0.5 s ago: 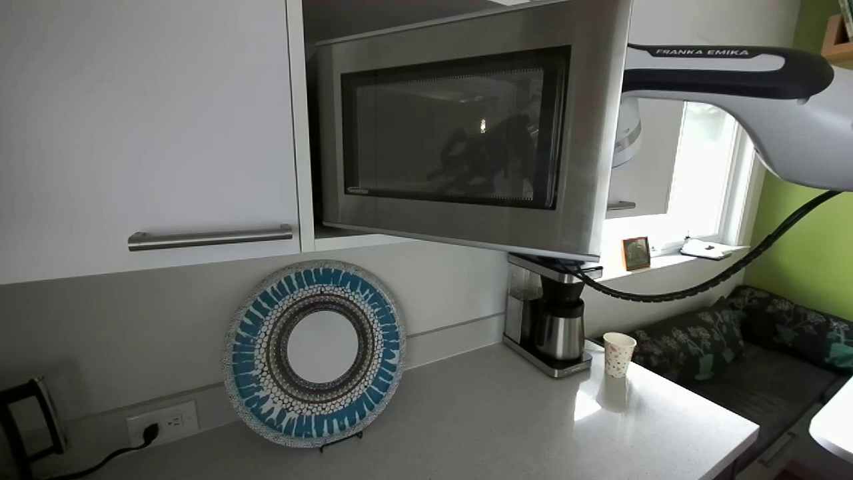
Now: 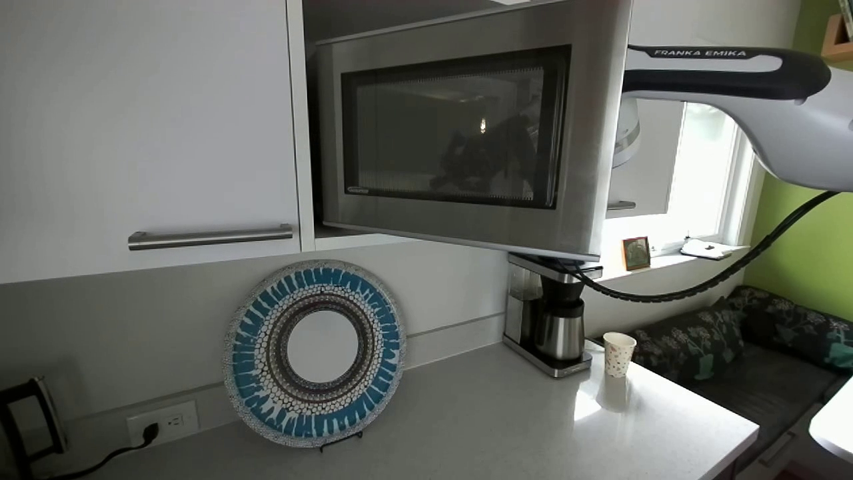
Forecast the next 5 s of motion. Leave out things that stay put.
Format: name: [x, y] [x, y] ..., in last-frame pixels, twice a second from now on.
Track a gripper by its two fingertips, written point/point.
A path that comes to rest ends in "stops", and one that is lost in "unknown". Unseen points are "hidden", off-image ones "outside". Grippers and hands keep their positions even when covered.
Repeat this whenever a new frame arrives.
white paper plate: hidden hidden [411, 155] [458, 164] [505, 173] [537, 212] [567, 255] [592, 300] [597, 343] [596, 347] [594, 365]
gripper: [433, 187]/[432, 187] [439, 164]/[439, 164] [469, 144]/[469, 144] [525, 155]/[525, 155] [571, 171]/[570, 170] [573, 177]/[573, 176] [613, 222]/[613, 222] [662, 285]/[662, 285] [659, 339]/[659, 339] [659, 334]/[659, 334] [652, 357]/[651, 356]

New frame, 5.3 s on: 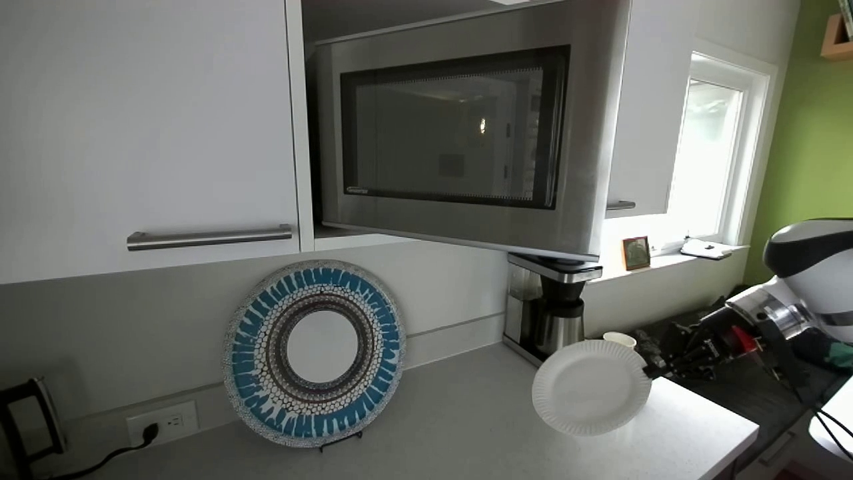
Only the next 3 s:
white paper plate: [592, 387] [583, 415] [580, 441] [579, 454] stops
gripper: [645, 377]/[645, 377] [634, 407]/[633, 407] [629, 435]/[629, 434] [648, 445]/[636, 431] [676, 414]/[649, 396] [684, 367]/[657, 363] [676, 342]/[653, 342]

